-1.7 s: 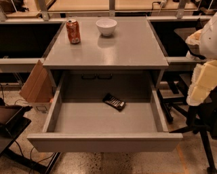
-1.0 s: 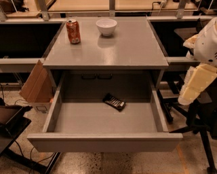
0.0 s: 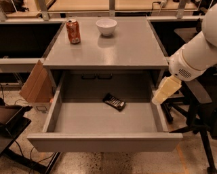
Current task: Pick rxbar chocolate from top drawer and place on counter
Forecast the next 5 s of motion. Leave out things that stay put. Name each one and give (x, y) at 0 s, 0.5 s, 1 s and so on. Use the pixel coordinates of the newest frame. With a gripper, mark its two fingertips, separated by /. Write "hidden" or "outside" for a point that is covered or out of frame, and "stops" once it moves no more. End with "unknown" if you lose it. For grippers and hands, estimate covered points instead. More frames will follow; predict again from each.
robot gripper with yellow fingers: (155, 102)/(170, 60) (142, 101)/(156, 66) (132, 104)/(145, 73) (123, 109)/(136, 81) (115, 114)/(127, 89) (112, 114)/(123, 91) (111, 115)/(121, 92) (110, 116)/(119, 94) (110, 114)/(116, 95) (112, 109)/(115, 101) (111, 109)/(115, 101)

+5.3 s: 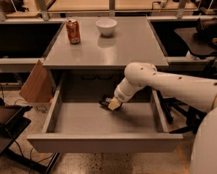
black rxbar chocolate bar: (111, 103) (105, 95) (104, 77) (116, 57) (128, 37) (136, 27) (134, 35) (133, 38) (132, 47) (131, 53) (131, 53)
robot gripper with yellow fingers: (111, 108)/(114, 101) (106, 101)/(110, 93) (106, 83)/(109, 74) (117, 62)/(119, 55) (127, 42)/(130, 35) (134, 32)/(137, 25) (134, 41)/(136, 34) (131, 41)/(135, 34) (128, 44)/(135, 34) (125, 46)/(136, 33) (123, 49)/(140, 31)

